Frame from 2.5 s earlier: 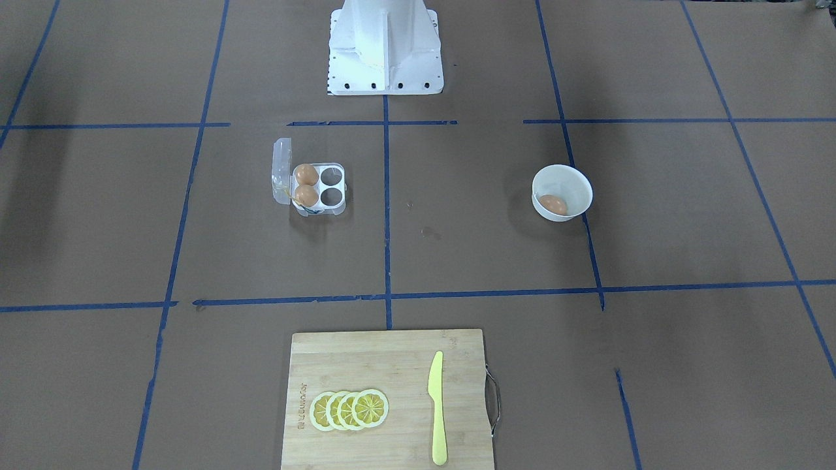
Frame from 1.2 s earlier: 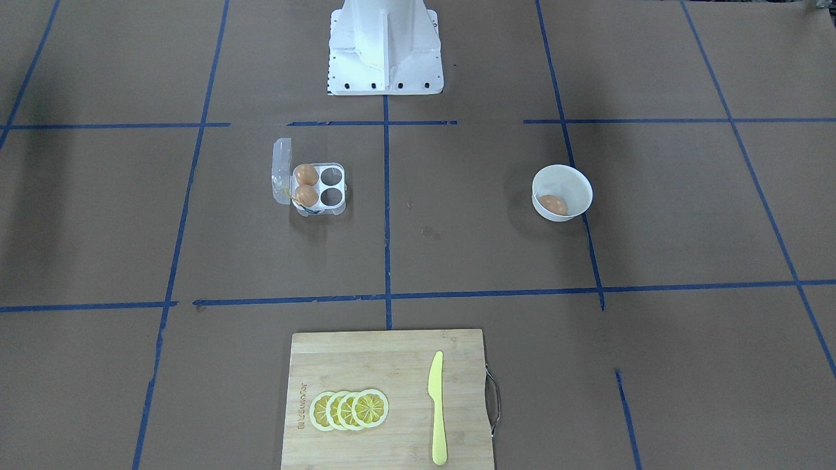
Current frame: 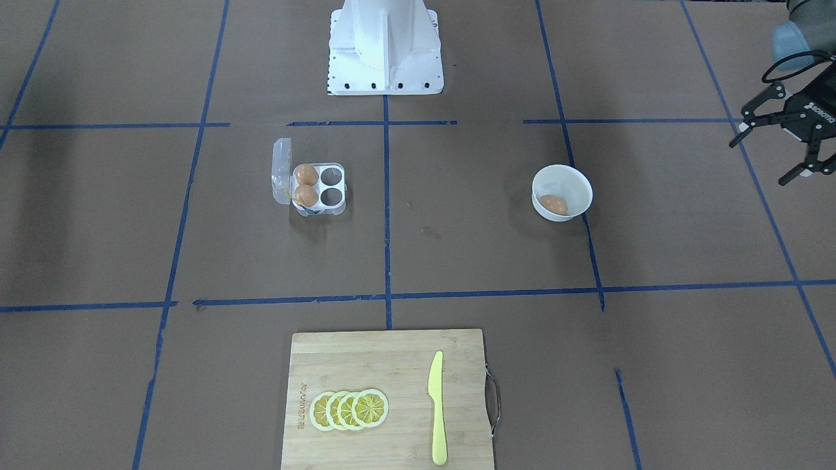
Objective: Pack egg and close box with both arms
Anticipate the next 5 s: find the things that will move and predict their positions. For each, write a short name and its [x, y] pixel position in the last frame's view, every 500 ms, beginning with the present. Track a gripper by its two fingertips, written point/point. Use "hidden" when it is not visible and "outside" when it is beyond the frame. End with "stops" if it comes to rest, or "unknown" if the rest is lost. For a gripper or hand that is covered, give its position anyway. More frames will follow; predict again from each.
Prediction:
robot's left gripper: [781, 183]/[734, 149] [690, 182]/[648, 155] [624, 184]/[585, 164] [599, 195]/[562, 182] [578, 204]/[546, 193] [574, 204]/[543, 192] [573, 204]/[542, 193] [570, 205]/[539, 194] [567, 207]/[536, 196] stops

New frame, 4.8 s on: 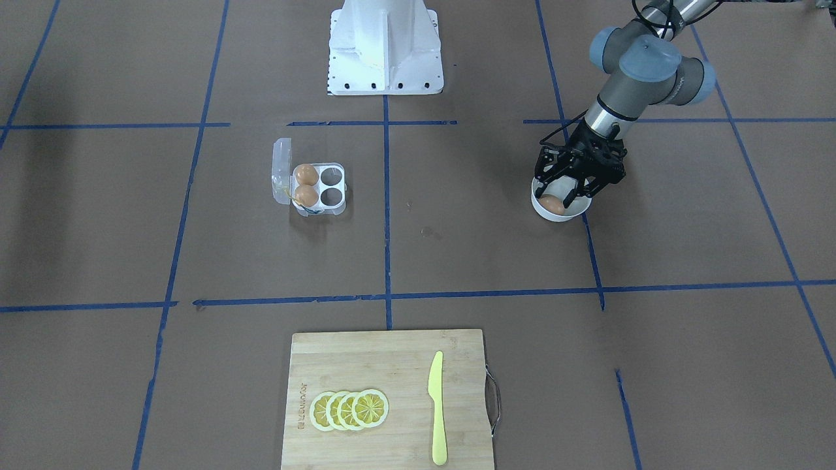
robot's left gripper: [562, 207]/[537, 198] [561, 207]/[536, 198] [561, 207]/[537, 199] [560, 207]/[538, 199] [560, 206]/[540, 198] [564, 207]/[538, 197] [571, 209]/[541, 198] [570, 206]/[543, 198] [571, 210]/[545, 205] [572, 212]/[548, 209] [573, 214]/[549, 212]

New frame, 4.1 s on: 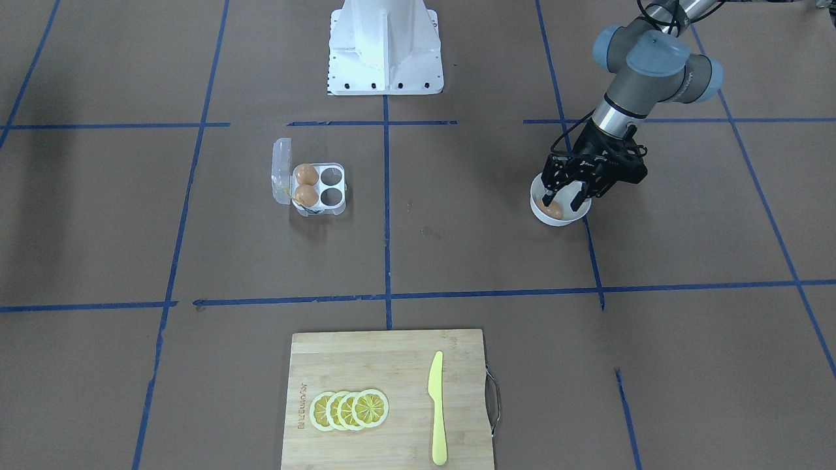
brown egg: [550, 208] [555, 209] [559, 210] [562, 210] [563, 211] [564, 211] [564, 211] [559, 207] [551, 199] [535, 192] [479, 183]
robot's left gripper: [571, 211]/[545, 207] [573, 212]/[548, 209] [574, 214]/[550, 213] [575, 217]/[551, 216] [575, 217]/[552, 216] [573, 217]/[551, 216] [571, 217]/[552, 216] [571, 214]/[552, 213] [568, 204]/[549, 201] [553, 199]/[534, 194] [486, 197]/[465, 188]

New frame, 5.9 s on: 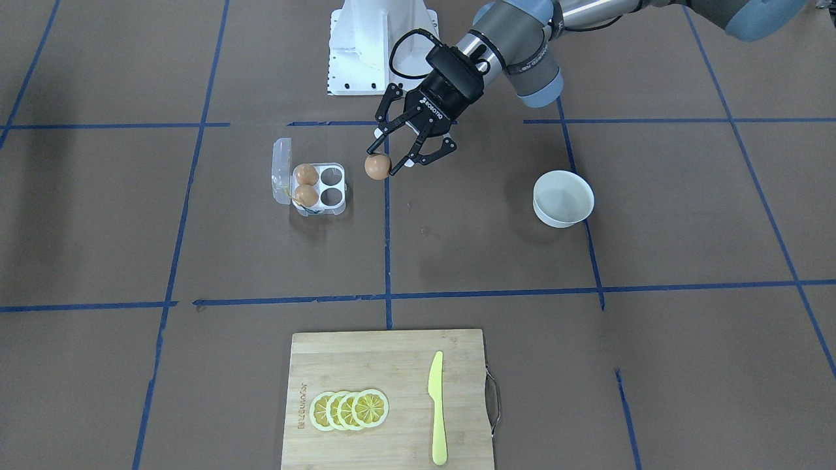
brown egg: [378, 166] [358, 165] [337, 164] [327, 163] [326, 164] [325, 167] [327, 171] stops
robot's left gripper: [389, 176]/[369, 157] [352, 173]/[335, 153] [334, 174]/[320, 156] [329, 169]/[318, 153] [327, 171]/[317, 155] [325, 174]/[316, 159] [323, 174]/[315, 159] [323, 173]/[314, 158] [323, 171]/[311, 151] [321, 171]/[307, 147] [325, 172]/[304, 138]

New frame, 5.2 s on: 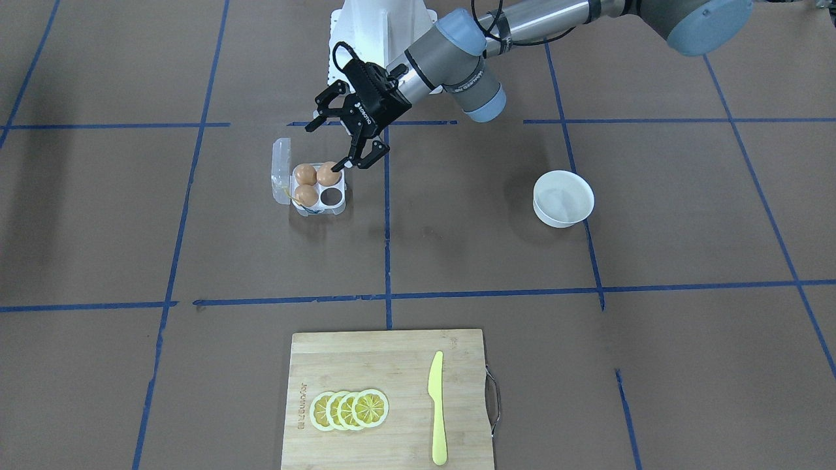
robot's left gripper: [342, 167]/[311, 126] [439, 191]/[392, 161] [630, 230]/[567, 208] outside/[772, 227] outside outside outside outside stops
robot's right gripper: outside outside outside outside outside outside [20, 189]/outside [180, 193]/[131, 200] [300, 168]/[256, 176] [335, 158]/[290, 166] [286, 186]/[236, 187]

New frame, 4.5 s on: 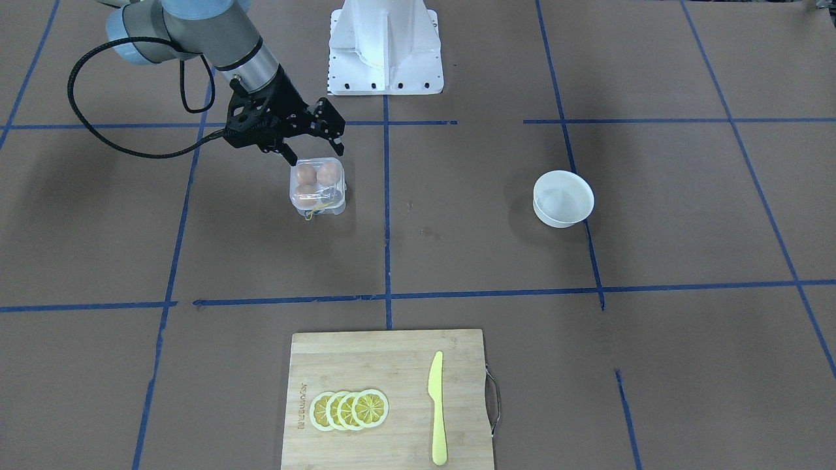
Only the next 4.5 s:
robot's right gripper: [333, 160]/[287, 168] [280, 189]/[229, 189] [159, 207]/[100, 211] outside outside outside stops

